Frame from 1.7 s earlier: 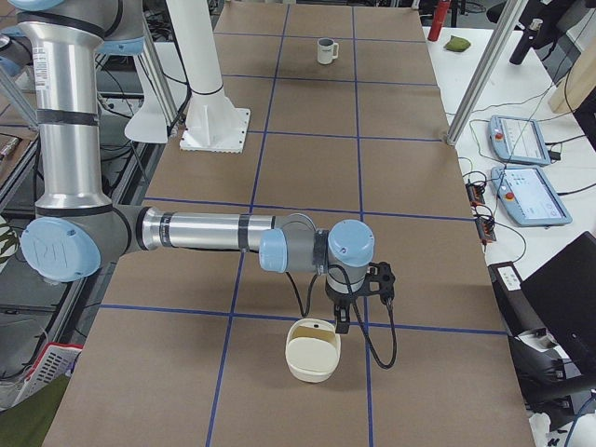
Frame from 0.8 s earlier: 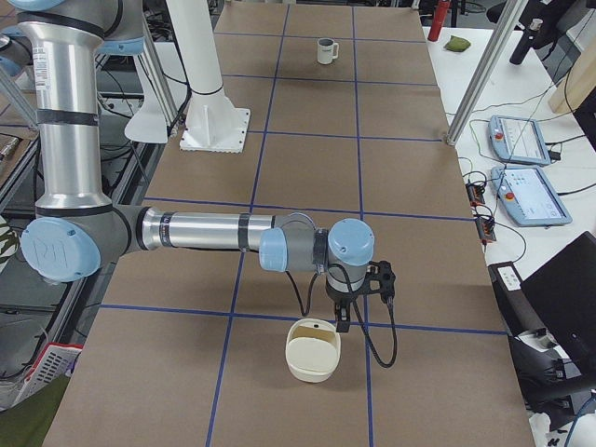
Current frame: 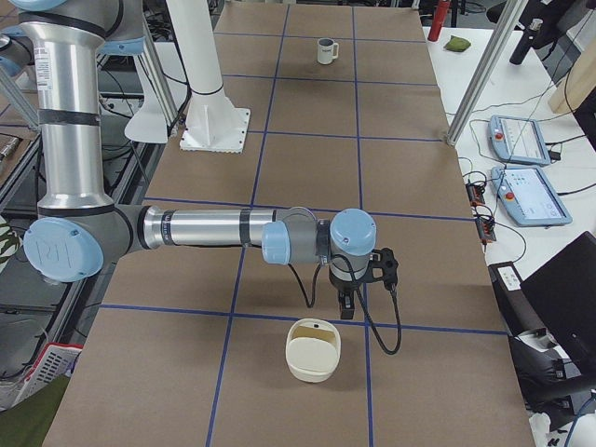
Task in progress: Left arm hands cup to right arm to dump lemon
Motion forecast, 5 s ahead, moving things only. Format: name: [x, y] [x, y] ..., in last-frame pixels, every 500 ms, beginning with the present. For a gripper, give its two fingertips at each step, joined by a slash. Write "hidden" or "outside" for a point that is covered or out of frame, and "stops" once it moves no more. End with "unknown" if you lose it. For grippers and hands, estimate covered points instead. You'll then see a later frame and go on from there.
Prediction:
white mug: [327, 51] [327, 51] [327, 51] [327, 51] [327, 51] [338, 53] [357, 53] [377, 53] [387, 62] [384, 72] [376, 80]
robot's left gripper: [340, 3]/[338, 11] [332, 21]/[334, 28] [329, 34]/[331, 42] [326, 41]/[327, 49] [325, 47]/[325, 51] [327, 49]/[327, 50] [348, 43]/[348, 43] [371, 47]/[372, 47] [383, 59]/[384, 59] [376, 72]/[377, 72] [369, 79]/[369, 79]
robot's right gripper: [342, 278]/[345, 312] [343, 272]/[347, 305] [344, 270]/[348, 302] [344, 266]/[348, 299] [345, 262]/[349, 294] [354, 237]/[359, 267] [372, 182]/[379, 208] [376, 137]/[387, 156] [356, 103]/[369, 118] [345, 88]/[359, 100] [342, 86]/[356, 97]

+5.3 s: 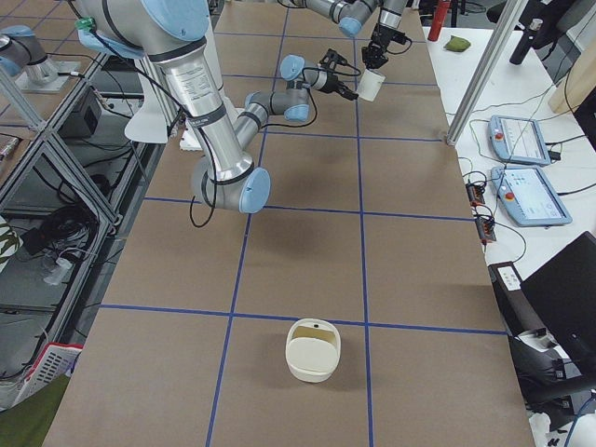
white mug: [370, 85] [364, 88] [357, 91] [354, 93] [352, 93] [351, 95] [350, 96] [355, 109] [364, 133] [373, 157] [357, 199]
robot's left gripper: [364, 80]/[365, 80] [358, 82]/[358, 82] [352, 85]/[352, 86] [348, 87]/[348, 88] [346, 86]/[346, 87] [345, 87]/[345, 87] [342, 84]/[348, 88] [349, 72]/[362, 78] [361, 63]/[375, 68] [367, 63]/[381, 68] [368, 64]/[383, 69]
robot's right gripper: [343, 87]/[357, 97] [344, 89]/[357, 100] [344, 89]/[358, 100] [345, 91]/[359, 101] [345, 92]/[359, 102] [345, 92]/[358, 102] [346, 93]/[357, 104] [345, 99]/[357, 110] [357, 124]/[367, 135] [370, 158]/[379, 172] [351, 190]/[360, 209]

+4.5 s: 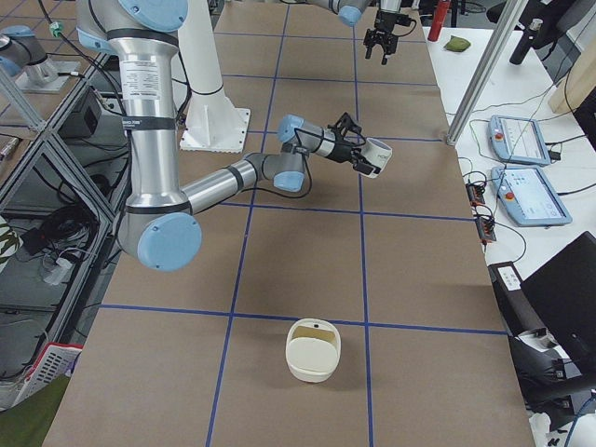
white mug: [373, 157] [356, 200] [340, 242] [330, 258] [320, 274] [311, 290] [314, 290] [318, 289] [319, 288] [316, 291] [313, 296]
yellow lemon: hidden hidden [338, 243] [328, 258] [319, 274] [309, 289] hidden hidden hidden hidden hidden
robot's right gripper: [370, 158]/[379, 172] [351, 191]/[360, 209] [336, 240]/[343, 266] [323, 266]/[326, 296] [315, 268]/[314, 298] [312, 272]/[307, 297] [326, 270]/[318, 289] [332, 276]/[321, 284] [329, 282]/[319, 282] [327, 286]/[317, 280] [316, 300]/[308, 289]

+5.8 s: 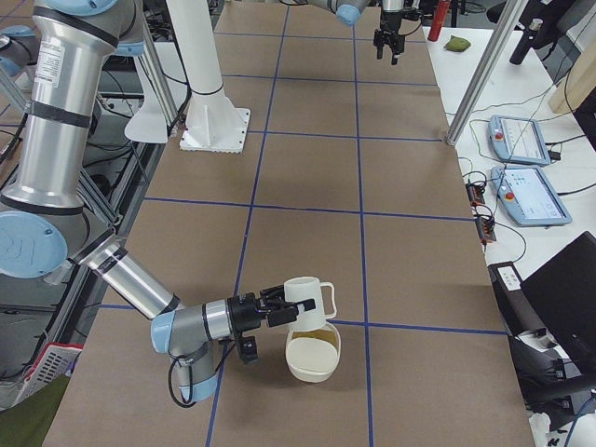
white mug: [306, 304] [310, 297] [314, 291] [312, 290] [307, 292] [334, 264] [362, 236] [386, 206] [410, 177] [391, 147] [363, 116]
robot's left gripper: [379, 63]/[392, 67] [378, 64]/[391, 69] [378, 65]/[391, 70] [377, 67]/[390, 72] [375, 68]/[388, 74] [374, 70]/[387, 76] [374, 71]/[384, 77] stops
robot's right gripper: [317, 302]/[309, 290] [324, 291]/[316, 285] [323, 278]/[318, 285] [317, 270]/[314, 289] [305, 273]/[306, 300] [318, 260]/[320, 290] [361, 221]/[363, 254] [416, 191]/[423, 220] [415, 176]/[425, 193] [384, 155]/[393, 163] [359, 120]/[367, 124]

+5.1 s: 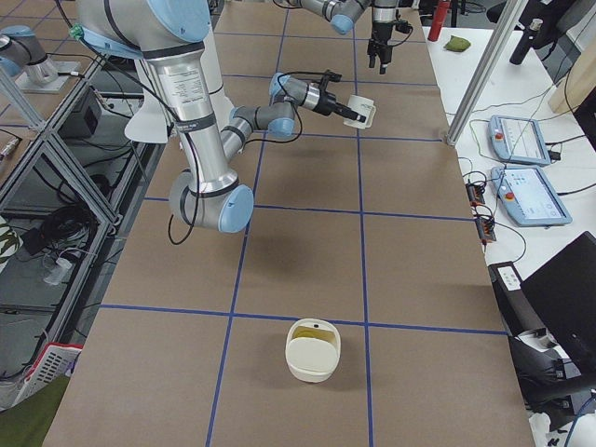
white mug: [359, 112] [358, 108] [356, 104] [354, 100] [354, 100] [353, 101] [353, 102] [353, 102] [356, 99] [361, 96] [368, 91]
robot's left gripper: [371, 71]/[380, 77] [363, 72]/[372, 76] [357, 75]/[365, 75] [347, 85]/[355, 84] [345, 91]/[351, 90] [346, 94]/[350, 94] [347, 95]/[350, 95] [348, 96]/[350, 96] [349, 96]/[349, 96] [350, 95]/[350, 95] [363, 87]/[363, 87]
robot's right gripper: [357, 116]/[365, 120] [352, 103]/[360, 107] [352, 104]/[360, 108] [352, 104]/[359, 109] [352, 104]/[359, 109] stops

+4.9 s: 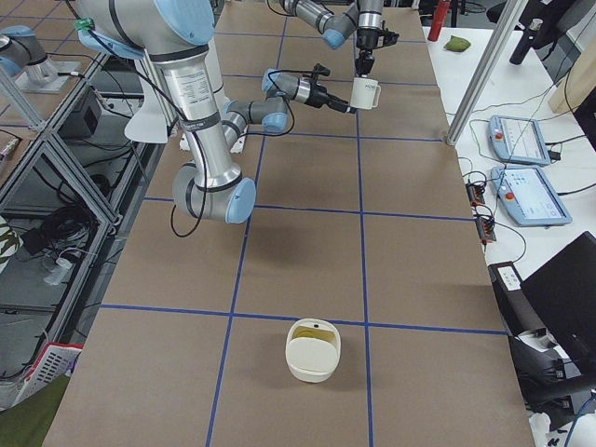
white mug: [365, 93] [387, 77] [402, 62] [402, 50] [402, 38] [385, 37] [363, 39] [344, 42] [335, 49] [330, 51] [329, 51]
robot's left gripper: [360, 89]/[361, 89] [384, 73]/[385, 73] [399, 56]/[399, 56] [412, 38]/[413, 38] [402, 31]/[403, 31] [375, 27]/[375, 27] [354, 28]/[354, 28] [340, 38]/[340, 39] [332, 41]/[332, 42] [327, 44]/[327, 47] [326, 31]/[324, 39]
robot's right gripper: [348, 106]/[356, 112] [350, 104]/[358, 111] [366, 115]/[375, 122] [388, 137]/[400, 149] [391, 159]/[403, 176] [389, 168]/[399, 188] [379, 185]/[389, 208] [361, 203]/[370, 228] [345, 218]/[353, 244] [339, 227]/[345, 254] [338, 229]/[344, 256]

